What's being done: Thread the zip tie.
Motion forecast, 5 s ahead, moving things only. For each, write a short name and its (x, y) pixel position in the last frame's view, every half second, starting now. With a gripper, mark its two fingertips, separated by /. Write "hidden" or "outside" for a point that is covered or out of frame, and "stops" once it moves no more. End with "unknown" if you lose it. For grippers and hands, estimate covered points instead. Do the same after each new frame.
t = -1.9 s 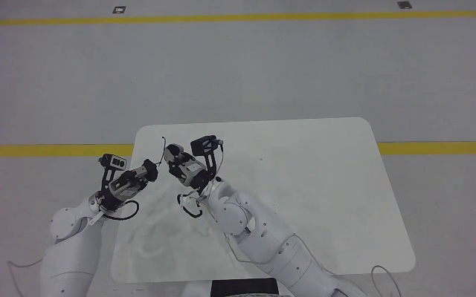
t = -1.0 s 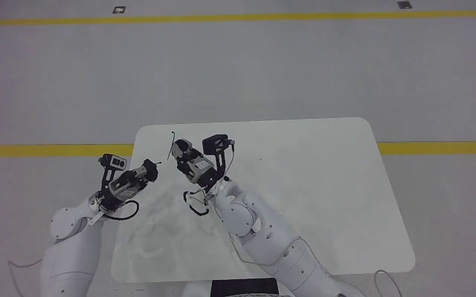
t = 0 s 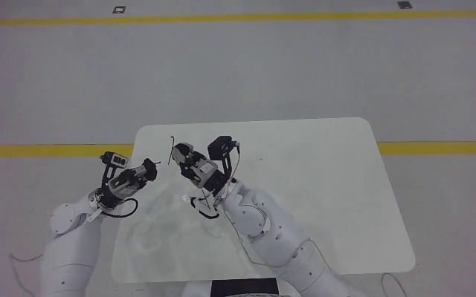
black zip tie: (172, 150) (170, 151) (170, 151) (170, 151) (170, 151) (173, 147) (173, 140) (177, 138) stops
black zip tie: (152, 165) (155, 166) (155, 166) (157, 163) (155, 160) (156, 157) (160, 156) stops
robot's left gripper: (155, 164)/(154, 164) (158, 166)/(157, 166) (158, 166)/(157, 166) (159, 162)/(159, 162) (157, 160)/(156, 160) (159, 157)/(159, 157) (162, 155)/(162, 155) stops
robot's right gripper: (172, 148)/(172, 148) (170, 150)/(171, 150) (170, 150)/(171, 150) (170, 150)/(171, 150) (170, 150)/(171, 150) (174, 146)/(174, 146) (174, 140)/(174, 139) (178, 137)/(179, 137) (176, 134)/(176, 134) stops

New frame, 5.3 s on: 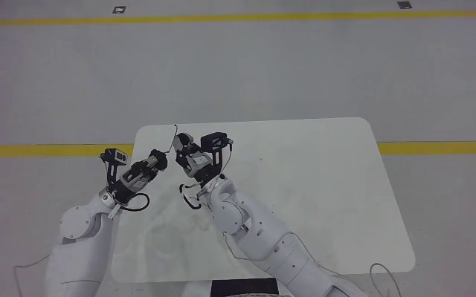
black zip tie: (174, 137) (174, 137) (173, 138) (172, 139) (170, 141) (169, 144) (169, 146) (171, 147) (167, 145) (161, 142) (156, 138)
black zip tie: (161, 154) (161, 154) (161, 154) (161, 155) (161, 155) (161, 155) (161, 155) (161, 155) (157, 154) (153, 153) (149, 150)
robot's left gripper: (164, 154)/(164, 154) (164, 154)/(164, 154) (164, 154)/(164, 154) (164, 154)/(164, 154) (164, 154)/(164, 154) (164, 154)/(164, 154) (164, 154)/(164, 154) (164, 154)/(164, 154) (164, 154)/(164, 154) (156, 155)/(155, 155) (150, 148)/(149, 147)
robot's right gripper: (175, 137)/(175, 136) (175, 135)/(175, 135) (175, 136)/(175, 136) (173, 138)/(173, 138) (171, 141)/(171, 141) (169, 143)/(170, 143) (169, 146)/(169, 146) (170, 146)/(170, 146) (175, 147)/(207, 138) (181, 153)/(225, 133) (176, 159)/(219, 134)

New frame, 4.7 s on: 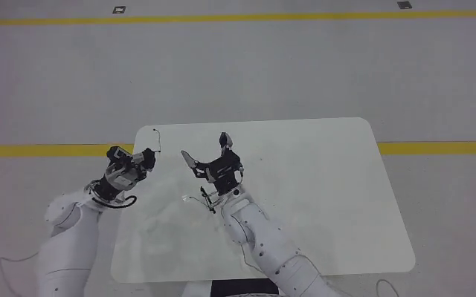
black zip tie: (159, 140) (153, 136) (155, 136) (155, 136) (155, 136) (155, 136) (158, 138) (164, 146) (170, 150) (158, 157) (153, 159)
robot's right gripper: (180, 154)/(225, 133) (168, 165)/(209, 136) (159, 168)/(199, 136) (155, 162)/(179, 140) (153, 159)/(167, 145) (154, 155)/(164, 146) (159, 150)/(160, 149) (169, 149)/(170, 149) (179, 151)/(180, 151) (200, 148)/(215, 139) (205, 161)/(243, 134)

